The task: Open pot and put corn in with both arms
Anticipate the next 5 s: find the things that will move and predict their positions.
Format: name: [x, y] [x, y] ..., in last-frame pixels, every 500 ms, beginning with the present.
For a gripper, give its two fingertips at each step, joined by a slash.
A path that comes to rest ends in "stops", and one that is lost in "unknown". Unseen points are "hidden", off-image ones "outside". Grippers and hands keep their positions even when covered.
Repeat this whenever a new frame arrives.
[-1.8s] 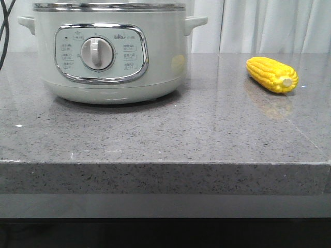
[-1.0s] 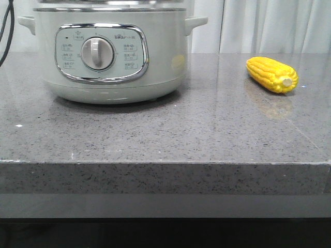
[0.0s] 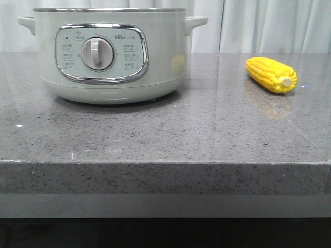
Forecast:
yellow corn cob: [272, 75] [272, 75] [272, 75] [272, 75] [268, 74] [269, 66] hidden hidden hidden [119, 5] hidden
robot's right gripper: outside outside outside [289, 33]/[324, 34] [262, 70]/[291, 71] [262, 73]/[283, 74] [274, 15]/[298, 15] outside outside [129, 2]/[149, 8] [124, 9]/[152, 17]

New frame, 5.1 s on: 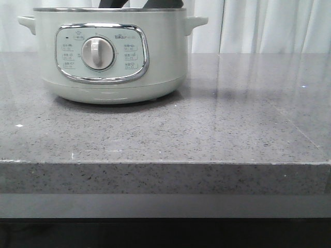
robot's right gripper: [124, 8]/[153, 16] outside outside outside outside outside outside stops

